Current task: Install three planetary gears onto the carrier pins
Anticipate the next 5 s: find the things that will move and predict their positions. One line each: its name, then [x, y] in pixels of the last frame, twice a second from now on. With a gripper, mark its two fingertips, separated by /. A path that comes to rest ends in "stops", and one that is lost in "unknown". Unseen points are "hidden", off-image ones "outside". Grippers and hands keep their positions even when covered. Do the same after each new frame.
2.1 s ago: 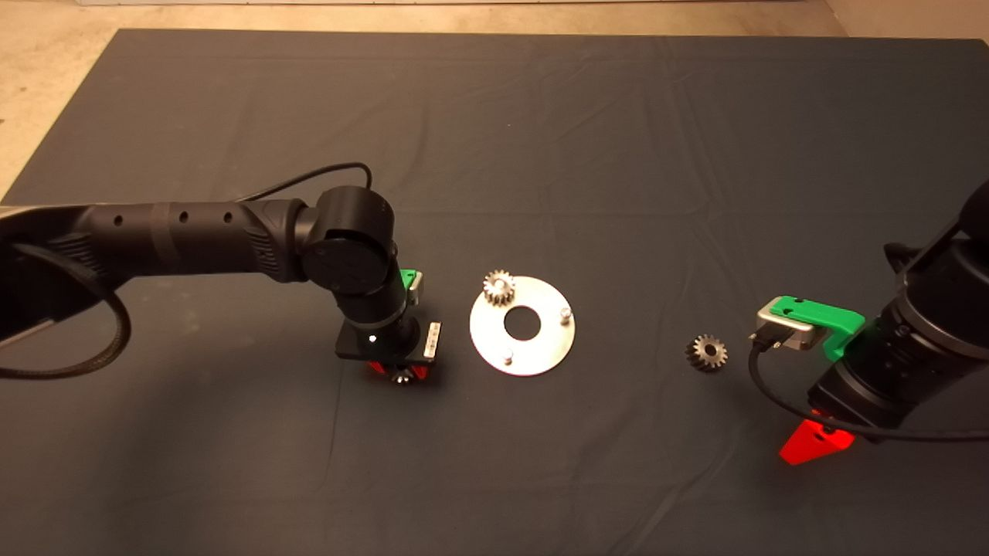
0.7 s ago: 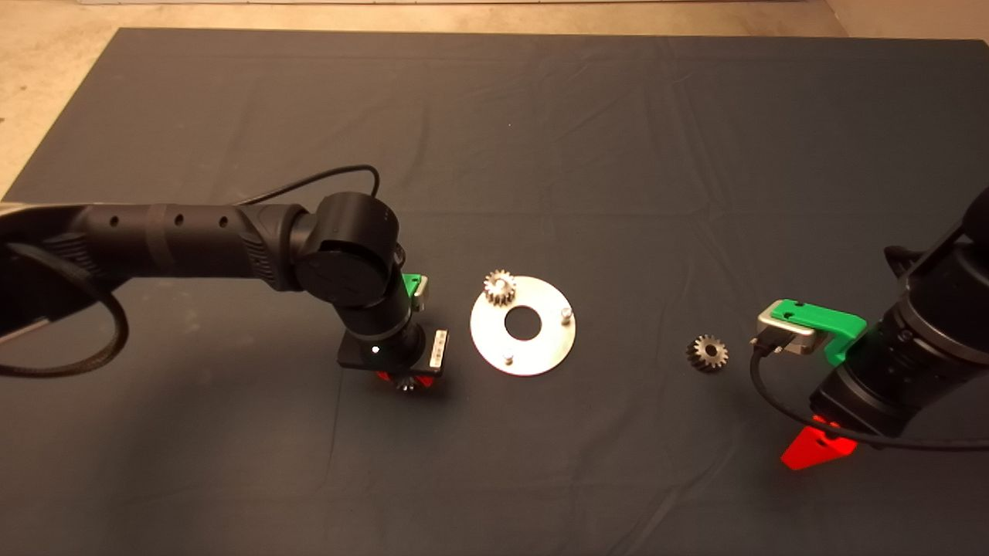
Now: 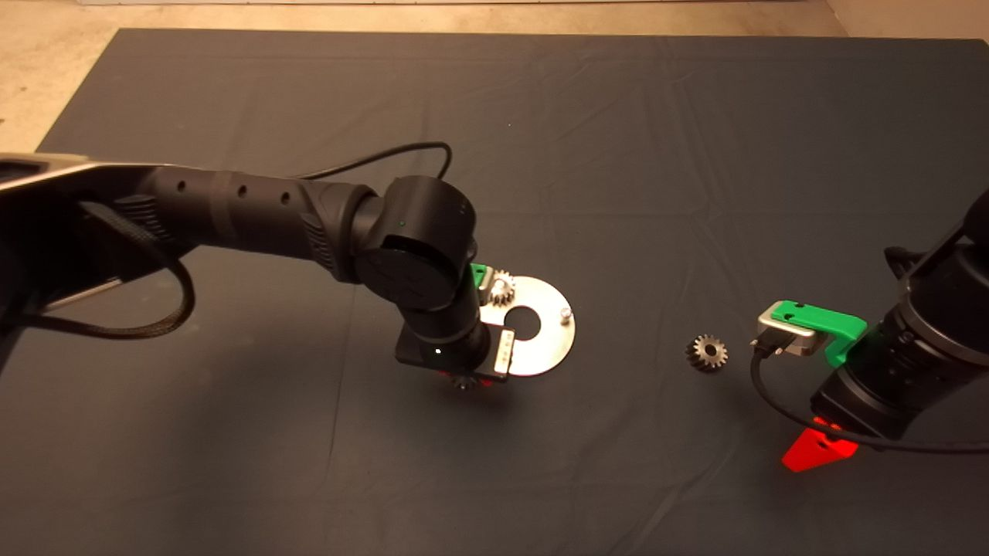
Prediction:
small metal gear: [464, 378] [487, 380] [500, 367] [507, 358] stops
robot's left gripper: [460, 377]/[483, 380] [482, 376]/[505, 380] [491, 365]/[514, 368] [496, 355]/[519, 358] stops

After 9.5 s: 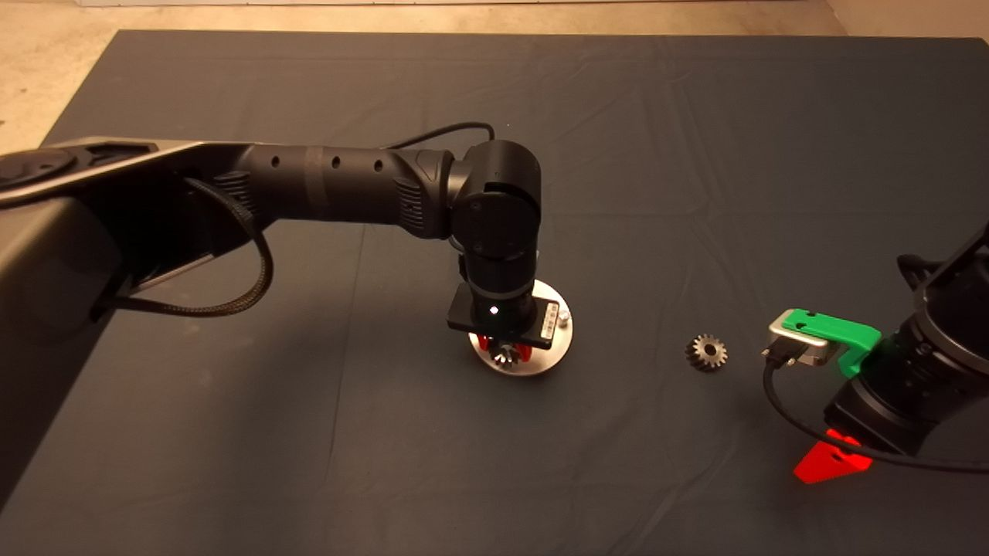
robot's left gripper: [496, 351]/[518, 355] [494, 351]/[515, 354] [493, 350]/[514, 354] [489, 349]/[510, 352] [490, 349]/[511, 353] [494, 351]/[514, 356] [504, 355]/[524, 360] [504, 354]/[525, 359] [501, 354]/[528, 360] [494, 351]/[529, 359] [407, 322]/[452, 328]

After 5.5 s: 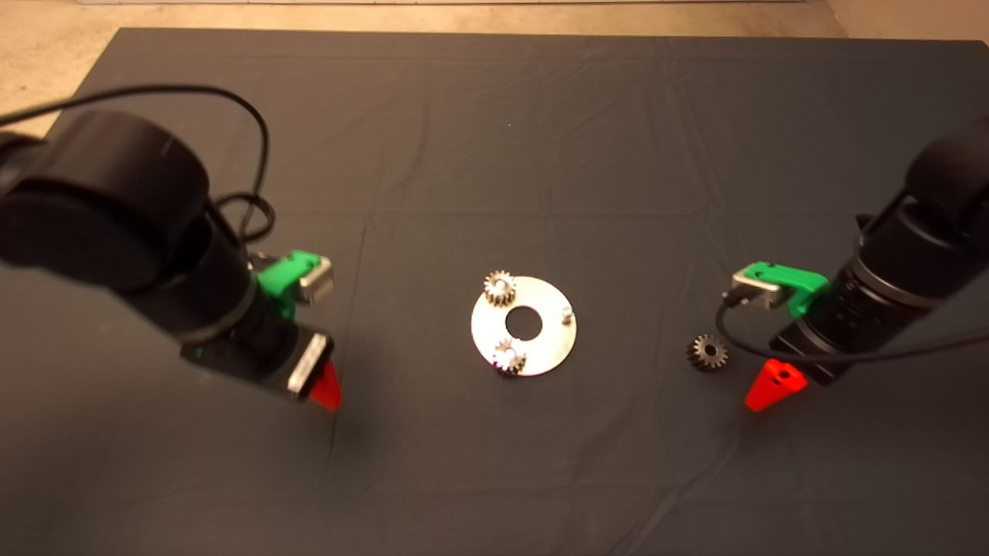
robot's left gripper: [267, 376]/[328, 391] [194, 451]/[271, 459] [176, 464]/[257, 473] [172, 471]/[254, 479] [170, 473]/[253, 481] [169, 473]/[252, 481] [166, 475]/[250, 482] [160, 479]/[244, 486] stops
robot's right gripper: [759, 410]/[808, 370] [738, 392]/[764, 340] [735, 377]/[755, 320] [731, 375]/[748, 314] [730, 391]/[747, 330] [725, 391]/[743, 332] [710, 385]/[729, 329] [703, 383]/[720, 330] [700, 381]/[715, 334] [700, 380]/[714, 339] [701, 378]/[713, 344]

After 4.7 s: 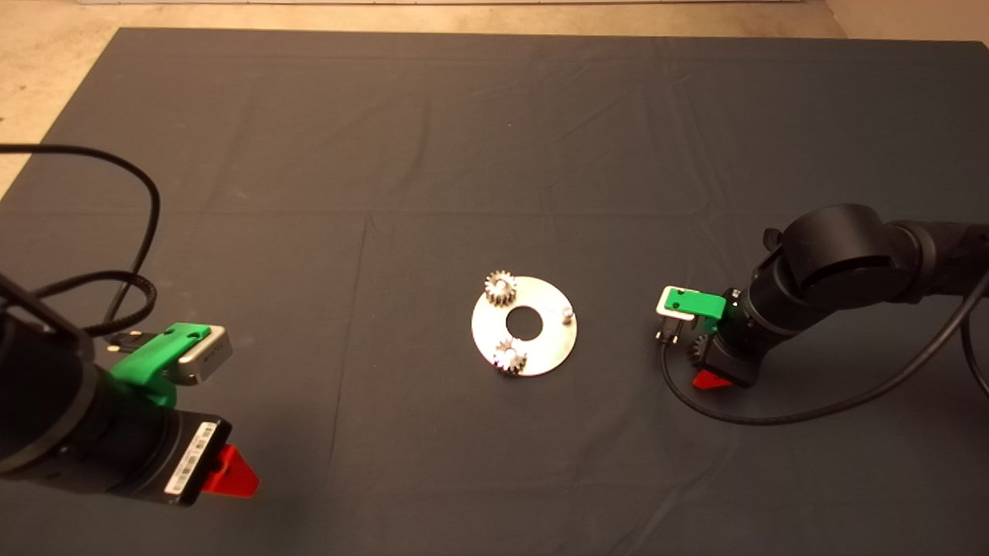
small metal gear: [706, 352] [706, 352] [706, 352] [706, 346] [702, 314] [679, 265] [603, 251] [572, 249] [561, 285] [562, 298] [562, 302]
robot's left gripper: [157, 482]/[242, 489] [156, 485]/[240, 492] [149, 487]/[235, 492] [148, 490]/[234, 496] [149, 490]/[234, 496] [144, 492]/[230, 496] [140, 493]/[227, 496] [136, 494]/[223, 496] [134, 495]/[222, 497] [126, 502]/[215, 503] [123, 505]/[213, 505]
robot's right gripper: [701, 380]/[713, 343] [702, 374]/[713, 343] [704, 367]/[713, 342] [704, 366]/[713, 343] [699, 321]/[709, 299] [677, 277]/[688, 256] [598, 261]/[611, 242] [563, 264]/[576, 245] [557, 308]/[567, 286] stops

